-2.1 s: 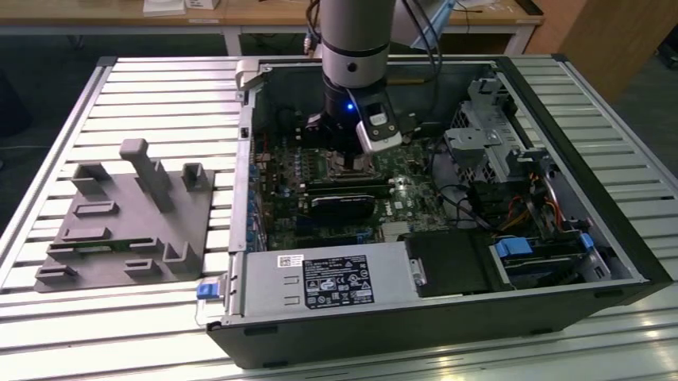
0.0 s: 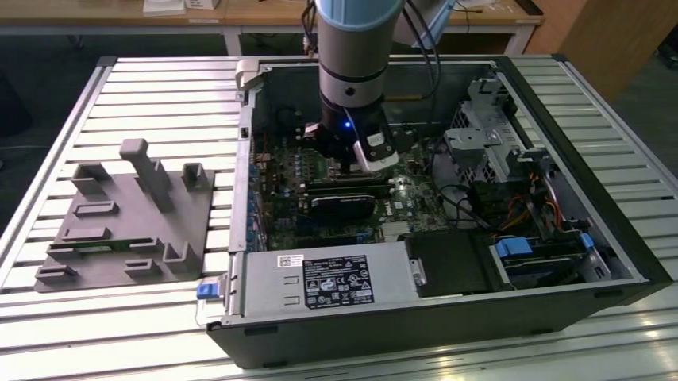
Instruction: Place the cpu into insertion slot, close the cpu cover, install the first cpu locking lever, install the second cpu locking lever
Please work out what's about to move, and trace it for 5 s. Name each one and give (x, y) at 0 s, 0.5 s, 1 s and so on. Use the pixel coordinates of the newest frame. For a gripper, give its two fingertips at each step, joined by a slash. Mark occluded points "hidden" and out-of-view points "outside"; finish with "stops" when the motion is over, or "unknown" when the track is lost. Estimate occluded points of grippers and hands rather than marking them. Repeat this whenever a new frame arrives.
gripper: (347, 175)/(347, 175) (346, 176)/(346, 176) (344, 176)/(343, 176) (343, 178)/(342, 178) (340, 178)/(340, 178) (339, 180)/(339, 180) (338, 180)/(337, 180) (334, 181)/(333, 181) stops

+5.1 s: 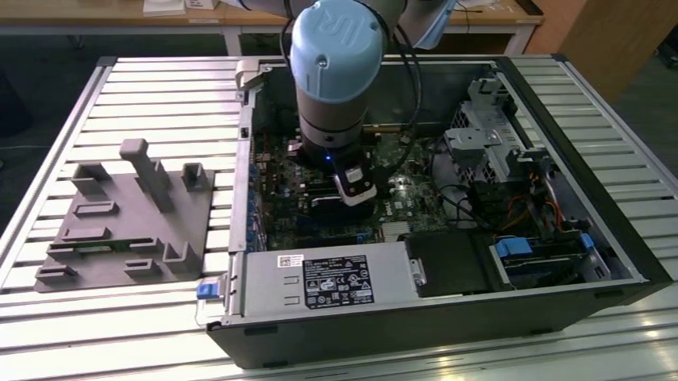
gripper: (331, 179)/(330, 179) (330, 179)/(330, 179) (330, 175)/(330, 175) (331, 167)/(330, 167) (331, 160)/(331, 160) (332, 161)/(332, 161) (336, 167)/(335, 167) (342, 167)/(342, 167) (348, 167)/(348, 167) (349, 170)/(349, 170) (349, 173)/(349, 173)

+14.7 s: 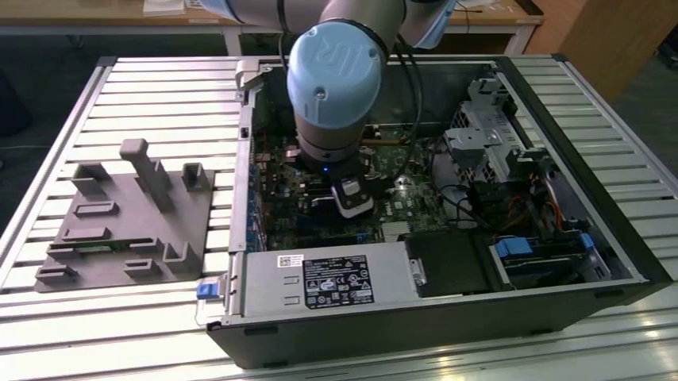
gripper: (330, 181)/(329, 181) (328, 181)/(328, 181) (328, 181)/(328, 181) (328, 179)/(328, 179) (329, 175)/(328, 175) (330, 178)/(329, 178) (332, 182)/(332, 182) (337, 181)/(337, 181) (342, 177)/(342, 177) (344, 171)/(344, 171) (347, 171)/(347, 171)

